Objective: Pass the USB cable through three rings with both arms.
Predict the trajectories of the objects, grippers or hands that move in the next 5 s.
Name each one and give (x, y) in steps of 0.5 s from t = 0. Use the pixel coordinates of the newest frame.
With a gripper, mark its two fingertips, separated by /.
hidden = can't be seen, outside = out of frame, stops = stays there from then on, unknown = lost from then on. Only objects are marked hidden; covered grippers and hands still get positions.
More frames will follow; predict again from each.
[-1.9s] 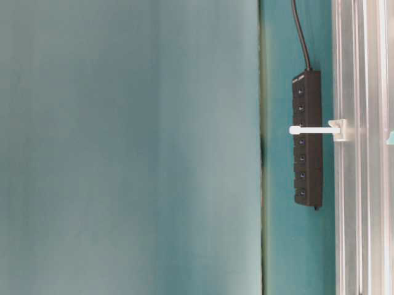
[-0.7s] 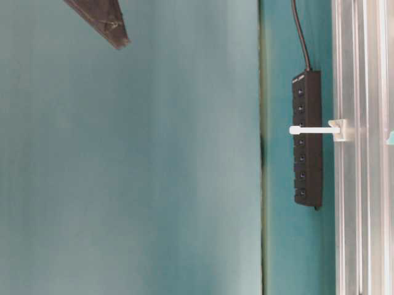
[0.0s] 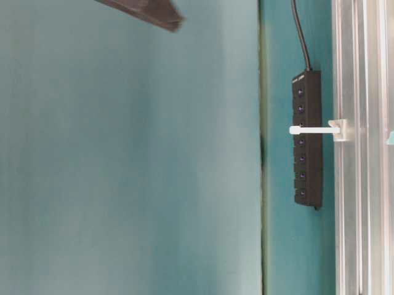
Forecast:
right gripper: (182, 20)/(175, 29) (241, 12)/(226, 28) (298, 3)/(270, 26) (362, 10)/(320, 34) (393, 21)/(370, 44) (393, 36)/(392, 58) (393, 34)/(393, 57) (393, 37)/(393, 58) (393, 44)/(393, 58) (393, 59)/(393, 61) (393, 58)/(393, 60)

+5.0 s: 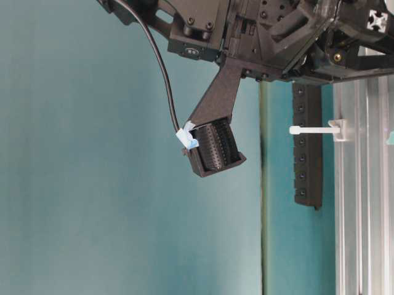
black USB cable: hidden hidden (380, 74) hidden hidden hidden hidden hidden (328, 1) (332, 6) (328, 8)
right gripper: (393, 58)/(393, 60) (393, 39)/(393, 42) (392, 33)/(389, 38) outside outside outside outside outside outside outside outside
left gripper: outside outside outside outside outside outside outside outside outside (133, 272)/(126, 269) (154, 214)/(147, 212)

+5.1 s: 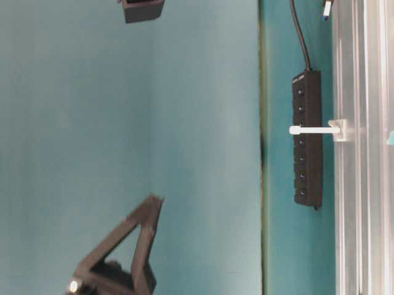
black USB cable: (327, 9) (323, 11) (322, 12) (321, 13) (320, 14) (319, 14) (319, 16) (318, 17) (316, 16) (321, 18) (311, 26)
left gripper: (160, 199)/(153, 196) (186, 153)/(179, 150) (252, 87)/(246, 83) (305, 33)/(300, 29) (331, 1)/(324, 1) (346, 0)/(334, 0) (350, 0)/(338, 0) (345, 0)/(340, 0) (344, 0)/(340, 0) (345, 2)/(340, 0) (330, 28)/(325, 24)

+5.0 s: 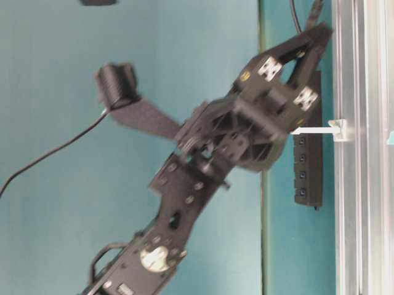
black USB cable: (311, 26) (281, 35) (274, 36) (272, 38) (271, 40) (277, 41) (295, 51) (315, 60) (322, 69) (323, 80) (321, 85)
right gripper: outside outside (308, 17)/(300, 26) (303, 23)/(296, 31) (295, 33)/(289, 39) (297, 34)/(293, 40) (313, 43)/(310, 49) (331, 55)/(329, 61) (338, 70)/(336, 77) (339, 94)/(337, 100) (336, 106)/(333, 112)
left gripper: (330, 28)/(324, 25) (294, 47)/(288, 43) (286, 50)/(280, 46) (283, 54)/(276, 49) (284, 57)/(276, 53) (278, 81)/(263, 84) (239, 149)/(216, 150) (231, 219)/(211, 209) (229, 230)/(210, 218) (235, 244)/(217, 231) (247, 243)/(227, 230)

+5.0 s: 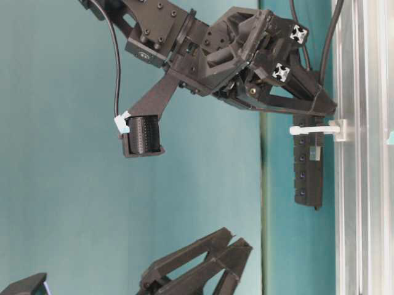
black USB cable: (321, 85) (320, 89) (320, 88) (320, 88) (320, 88) (321, 88) (321, 88) (321, 90) (324, 102) (320, 107) (318, 109)
right gripper: (336, 106)/(333, 112) (332, 117)/(329, 122) (333, 116)/(329, 122) (333, 117)/(329, 122) (333, 117)/(329, 123) (334, 118)/(330, 124) (334, 119)/(330, 123) (329, 121)/(322, 125) (308, 135)/(295, 136) (308, 158)/(296, 157) (317, 173)/(306, 170)
left gripper: (247, 243)/(227, 230) (285, 209)/(261, 204) (315, 163)/(288, 166) (324, 138)/(297, 145) (331, 136)/(306, 141) (341, 140)/(320, 146) (340, 143)/(331, 144) (339, 151)/(331, 151) (330, 188)/(323, 186) (311, 196)/(305, 192) (307, 196)/(301, 191)

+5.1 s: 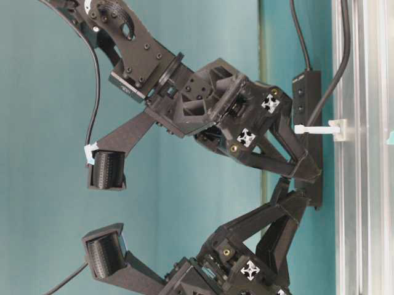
black USB cable: (318, 109) (318, 109) (317, 112) (316, 116) (314, 122) (322, 125) (326, 131) (328, 138) (331, 145) stops
right gripper: (319, 176)/(308, 172) (317, 176)/(311, 177) (312, 182)/(308, 185) (310, 187)/(307, 192) (311, 192)/(308, 197) (331, 191)/(329, 197) (342, 204)/(340, 210) (350, 220)/(349, 226) (358, 236)/(357, 242) (360, 248)/(358, 254) (360, 253)/(358, 259)
left gripper: (307, 196)/(301, 191) (307, 196)/(301, 191) (309, 199)/(292, 198) (310, 200)/(286, 202) outside outside outside outside outside outside outside

